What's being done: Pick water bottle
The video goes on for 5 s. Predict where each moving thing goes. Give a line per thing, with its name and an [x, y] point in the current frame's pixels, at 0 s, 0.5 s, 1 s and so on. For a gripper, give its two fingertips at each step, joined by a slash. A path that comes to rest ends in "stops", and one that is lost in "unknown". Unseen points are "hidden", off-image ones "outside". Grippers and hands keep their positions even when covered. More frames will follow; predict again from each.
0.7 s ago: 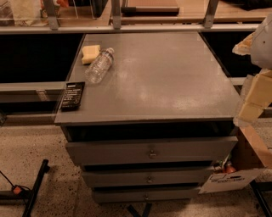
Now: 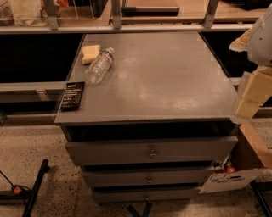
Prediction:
robot gripper: [230, 47]/[236, 122] [180, 32]/[200, 103] [153, 27]/[180, 95] [136, 29]/[169, 92] [120, 30]/[157, 89] [108, 35]/[148, 84] [99, 40]/[140, 79] [90, 42]/[130, 76] [86, 46]/[122, 74] [86, 54]/[113, 75] [88, 61]/[107, 77]

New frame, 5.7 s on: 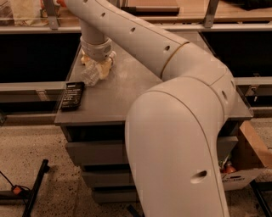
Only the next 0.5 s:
clear plastic water bottle: [98, 69] [110, 56]
robot gripper: [87, 64]/[103, 79] [98, 54]/[114, 69]

